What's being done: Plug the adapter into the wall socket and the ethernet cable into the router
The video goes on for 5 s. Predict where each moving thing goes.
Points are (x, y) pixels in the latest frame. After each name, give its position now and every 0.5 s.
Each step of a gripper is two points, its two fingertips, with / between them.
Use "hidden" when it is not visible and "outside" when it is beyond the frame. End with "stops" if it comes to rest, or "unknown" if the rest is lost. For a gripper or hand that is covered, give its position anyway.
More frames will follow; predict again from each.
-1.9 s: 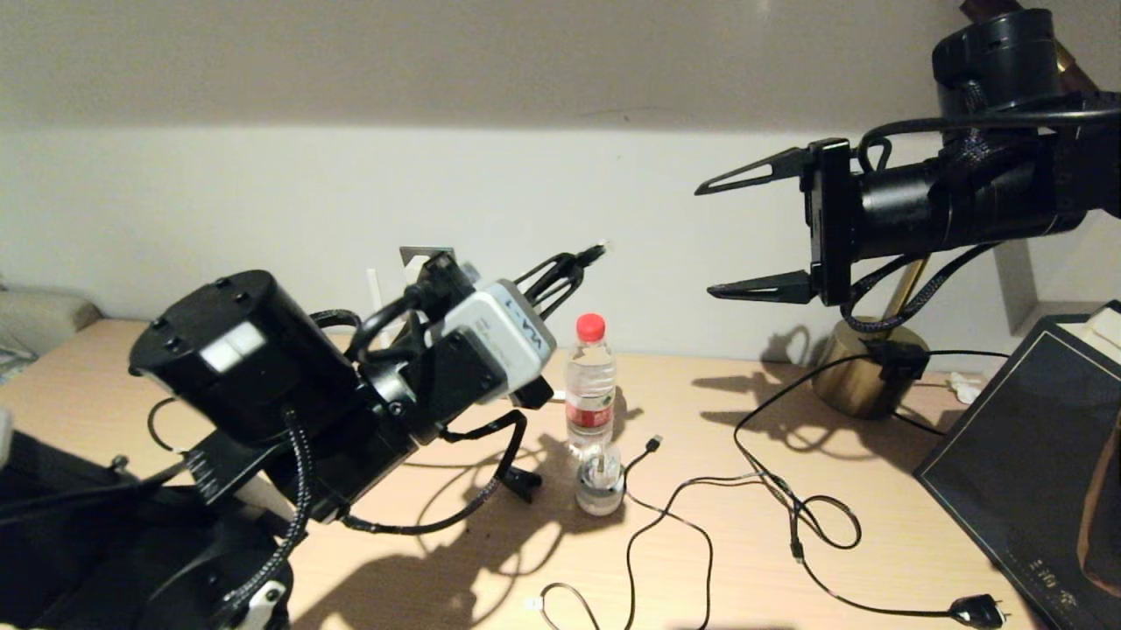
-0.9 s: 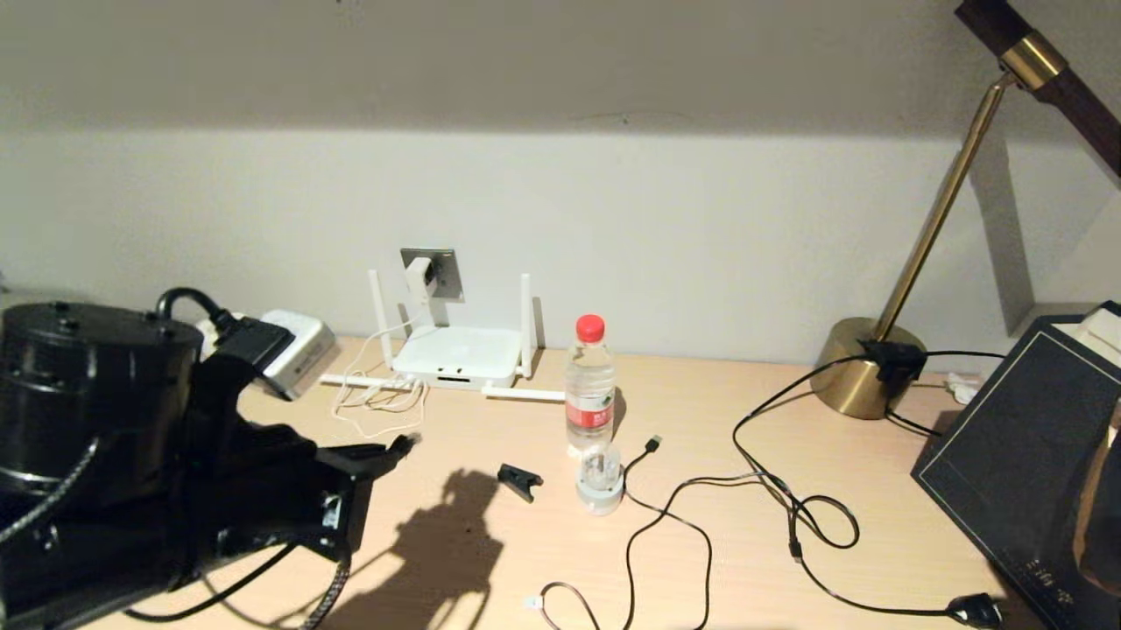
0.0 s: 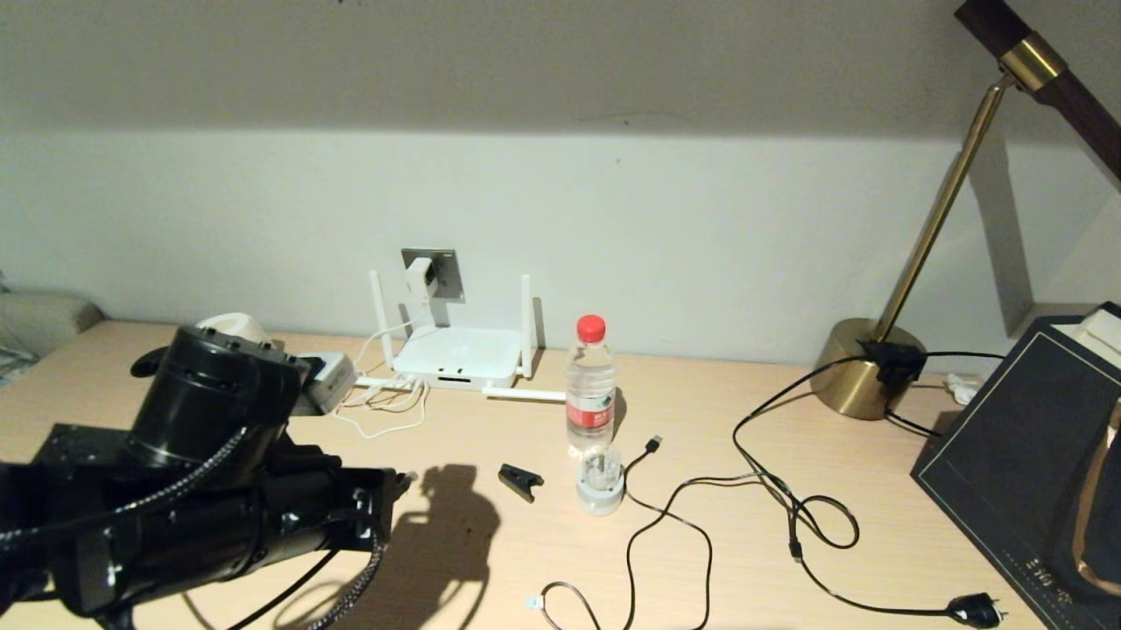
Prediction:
black ethernet cable: (207, 551) (202, 535) (201, 536) (204, 531) (222, 503) (236, 475) (233, 468) stops
robot's left gripper: (391, 479)/(394, 479) (395, 451)/(399, 451) (392, 453)/(395, 453) (392, 452)/(395, 452) (400, 414)/(403, 414) (411, 383)/(414, 383) (418, 381)/(421, 382) stops

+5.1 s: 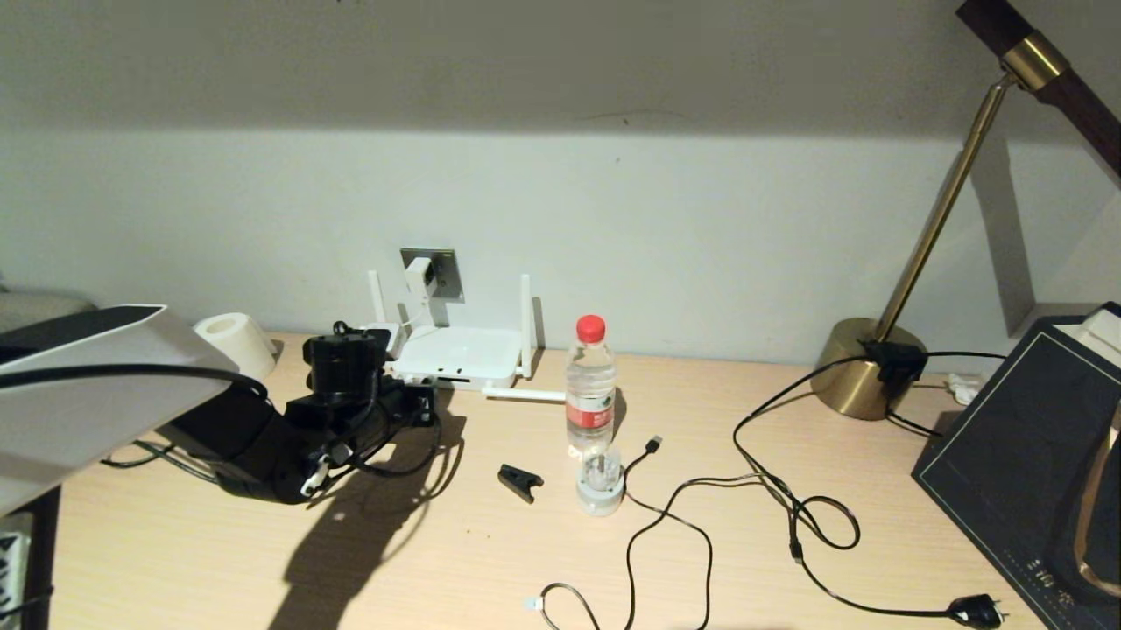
black ethernet cable: (238, 464) (243, 464) (247, 464) (252, 463) (257, 462) stops

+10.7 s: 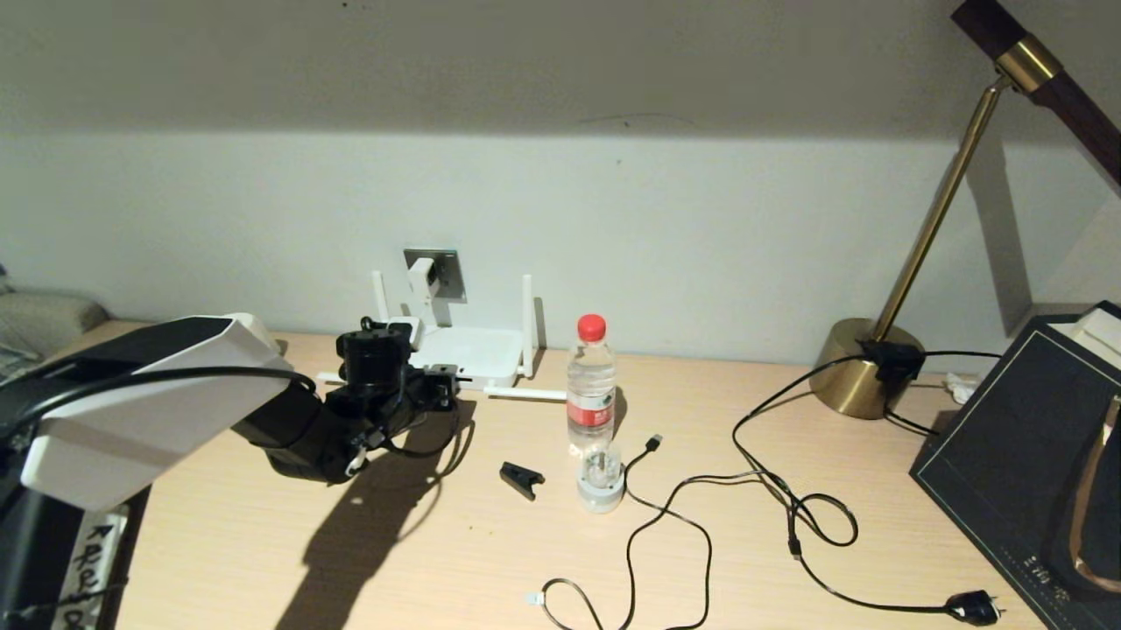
black ethernet cable: (266, 450) (268, 450) (268, 451) (268, 452) (268, 450) (264, 451) (251, 452) (236, 442) (230, 436) stops
robot's left gripper: (443, 375)/(445, 375) (443, 379)/(445, 379) (444, 382)/(446, 382) (444, 386)/(446, 387) (445, 373)/(447, 373) (444, 379)/(446, 379) (432, 395)/(433, 396) (415, 382)/(416, 382) (420, 398)/(422, 399) stops

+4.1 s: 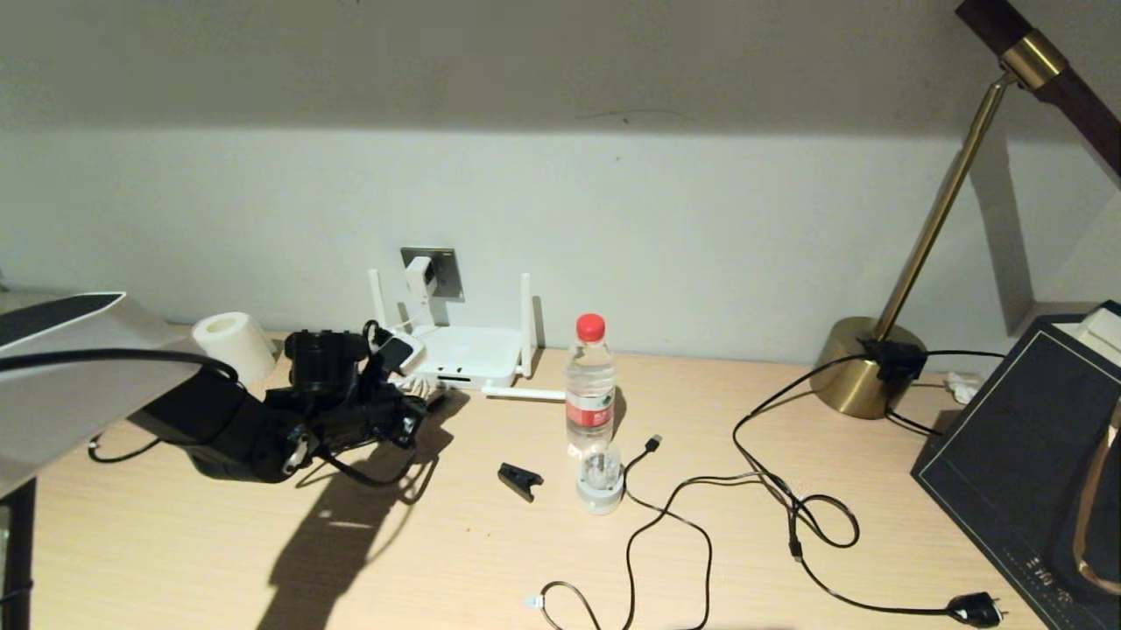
robot's left gripper: (422, 399)/(423, 399) (419, 403)/(420, 404) (423, 399)/(424, 400) (414, 388)/(436, 409) (407, 387)/(439, 423) (404, 390)/(437, 427) (416, 420)/(424, 429) (415, 427)/(416, 429) (402, 416)/(421, 434) (381, 414)/(416, 450) (370, 420)/(415, 451)

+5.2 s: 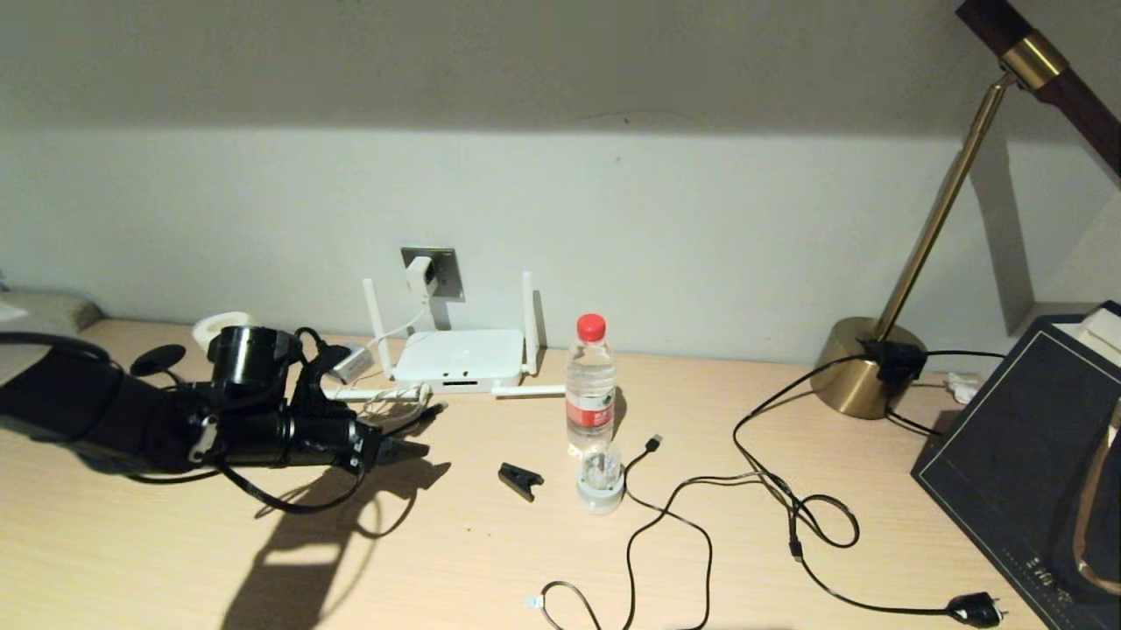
black ethernet cable: (217, 450) (217, 450) (217, 449) (218, 446) (215, 447) (206, 453) (196, 459) stops
robot's left gripper: (379, 427)/(425, 450) (387, 428)/(433, 448) (389, 426)/(436, 445) (394, 423)/(439, 441) (396, 423)/(441, 441) (393, 436)/(436, 461) (369, 511)/(407, 561) (347, 551)/(384, 620) (338, 455)/(369, 532) (334, 435)/(323, 526) (364, 467)/(343, 556)

